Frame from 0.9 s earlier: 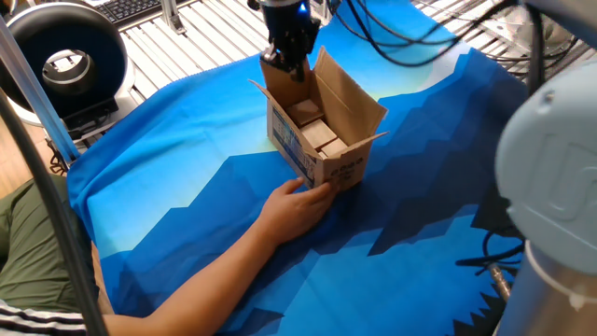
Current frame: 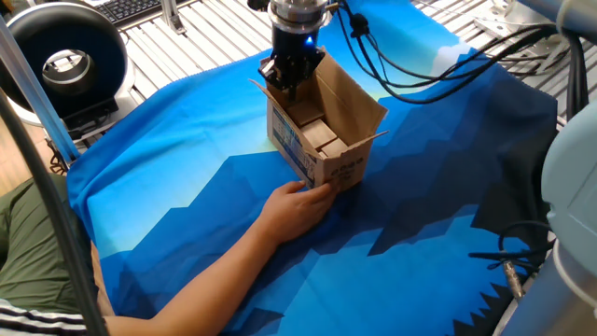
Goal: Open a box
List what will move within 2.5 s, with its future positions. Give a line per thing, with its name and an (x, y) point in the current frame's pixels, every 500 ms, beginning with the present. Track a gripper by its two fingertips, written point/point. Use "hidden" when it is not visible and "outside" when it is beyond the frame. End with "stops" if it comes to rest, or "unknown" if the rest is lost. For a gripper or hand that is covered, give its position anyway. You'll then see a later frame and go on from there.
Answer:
gripper: (284, 97)/(285, 97) (278, 99)/(279, 99) (287, 89)/(288, 88) (291, 66)/(291, 66) (275, 66)/(276, 66) (275, 51)/(276, 51)

